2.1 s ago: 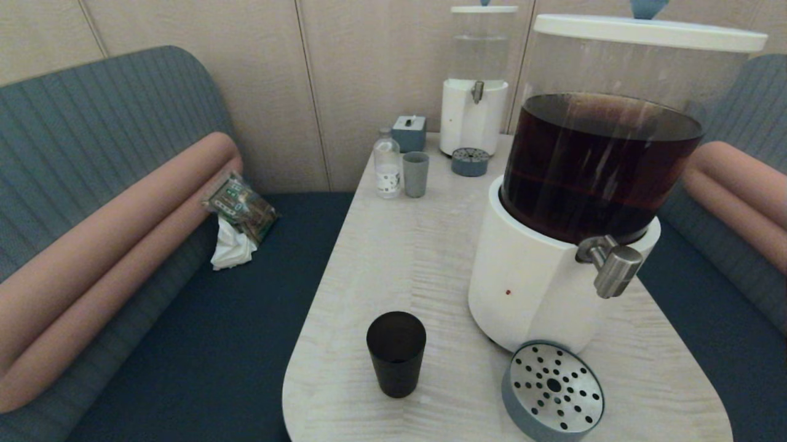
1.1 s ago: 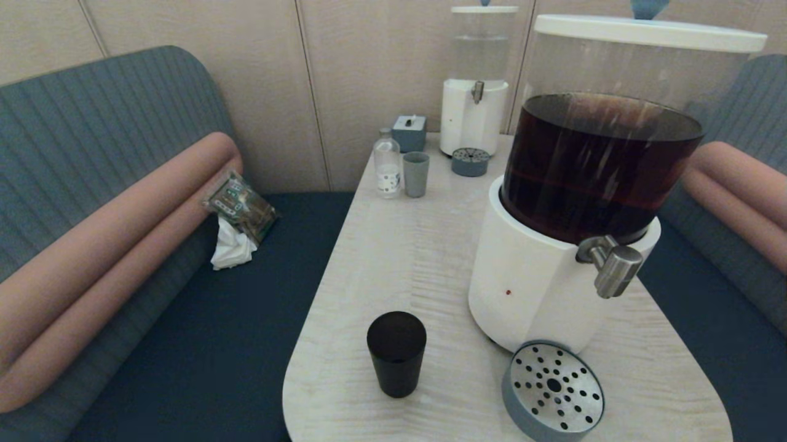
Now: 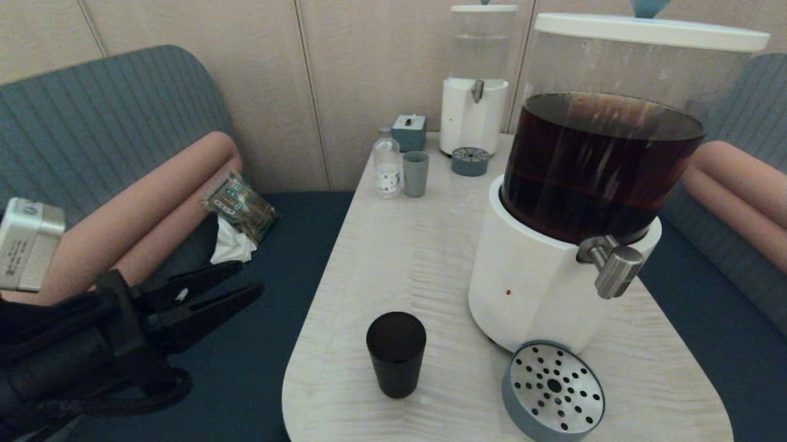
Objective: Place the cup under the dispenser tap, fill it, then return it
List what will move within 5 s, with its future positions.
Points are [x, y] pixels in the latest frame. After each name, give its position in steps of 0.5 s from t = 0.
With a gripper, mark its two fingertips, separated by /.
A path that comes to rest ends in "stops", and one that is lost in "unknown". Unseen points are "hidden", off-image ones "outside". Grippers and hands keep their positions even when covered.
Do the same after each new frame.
robot's left gripper: [238, 262]/[255, 278] [276, 293]/[308, 331] [266, 309]/[308, 353] [296, 342]/[329, 390] [319, 340]/[346, 392] [348, 331]/[372, 384] [359, 332]/[383, 384] [372, 333]/[396, 386] [375, 337]/[399, 389] [386, 329]/[410, 380] [391, 329]/[417, 379]

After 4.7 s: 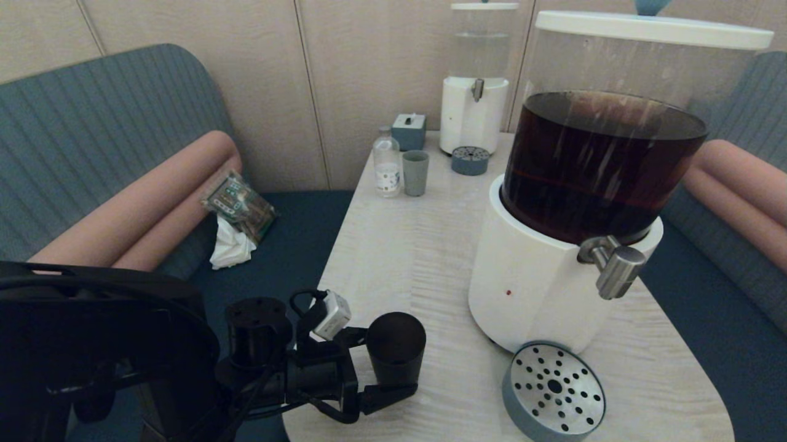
black cup: [396, 354] [396, 350] [434, 339] [474, 328] [514, 317] [544, 331] [556, 347] [558, 350] [559, 351] [565, 352] [570, 353]
robot's left gripper: [390, 331]/[415, 381] [392, 332]/[415, 375] [399, 336]/[414, 366] [454, 333]/[472, 377] [507, 304]/[534, 345] [535, 315]/[562, 355] [546, 329]/[572, 369] [547, 332]/[573, 371] [547, 335]/[572, 373] [546, 335]/[584, 392] [540, 338]/[584, 403]

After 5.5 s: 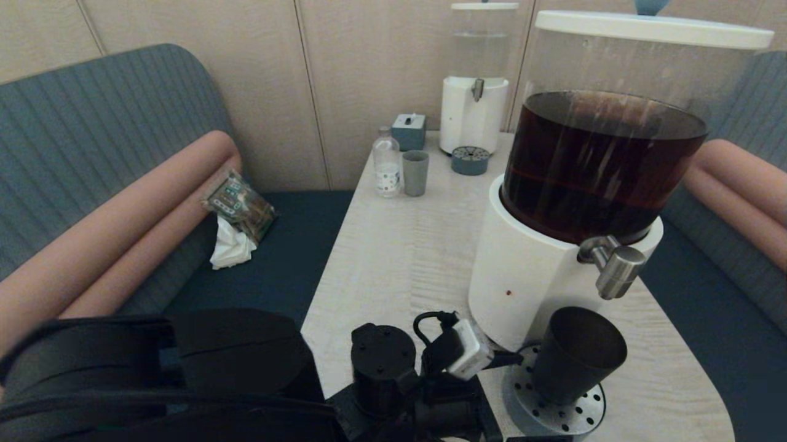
robot's left gripper: [519, 352]/[566, 429] [431, 330]/[480, 405] [285, 252]/[333, 281] [212, 227]/[223, 230] [30, 193]/[31, 193] outside outside outside outside stops

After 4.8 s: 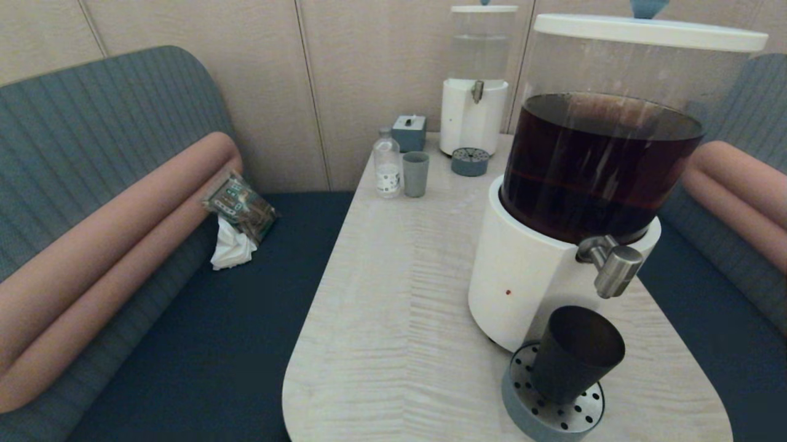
robot's right gripper: outside [735, 315]/[736, 314] outside outside outside [783, 251]/[783, 252] [691, 213]/[692, 213] [658, 215]/[659, 216] [643, 237]/[644, 237] [640, 243]/[641, 243] [638, 248]/[639, 248]

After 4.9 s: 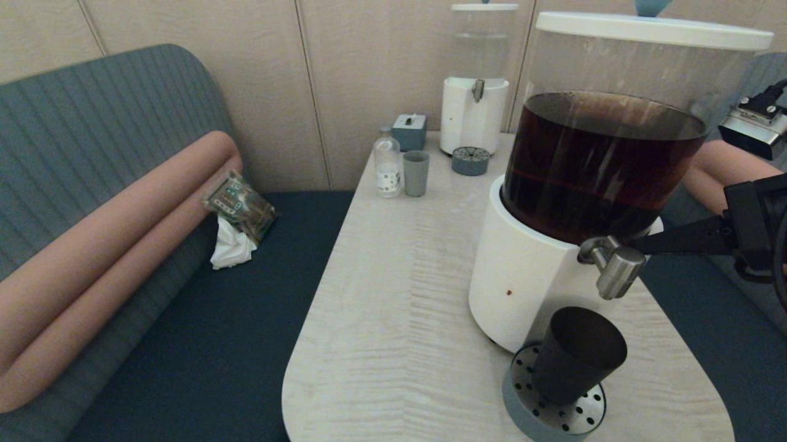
robot's right gripper: [639, 246]/[639, 246] [639, 259]/[640, 259] [642, 259]/[642, 260] [637, 255]/[637, 255] [632, 254]/[632, 254] [625, 255]/[625, 255] [620, 248]/[620, 248] [612, 243]/[612, 243] [610, 246]/[610, 245] [620, 242]/[620, 241] [648, 228]/[648, 228]

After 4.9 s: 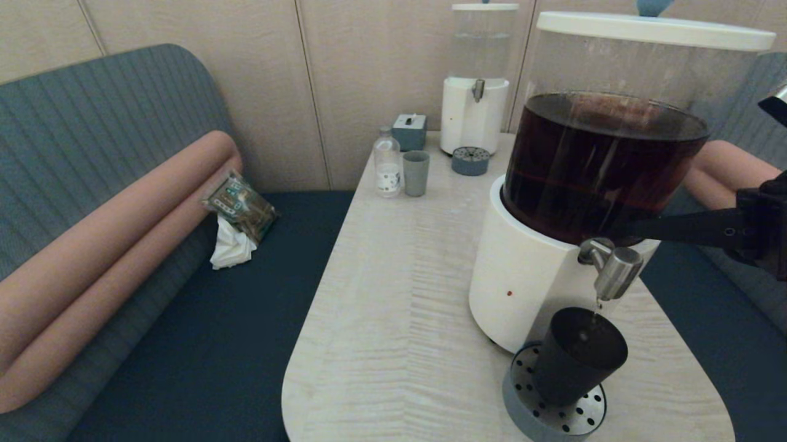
robot's right gripper: [639, 228]/[639, 228] [677, 240]/[677, 239] [747, 288]/[748, 287] outside outside outside outside outside outside outside outside

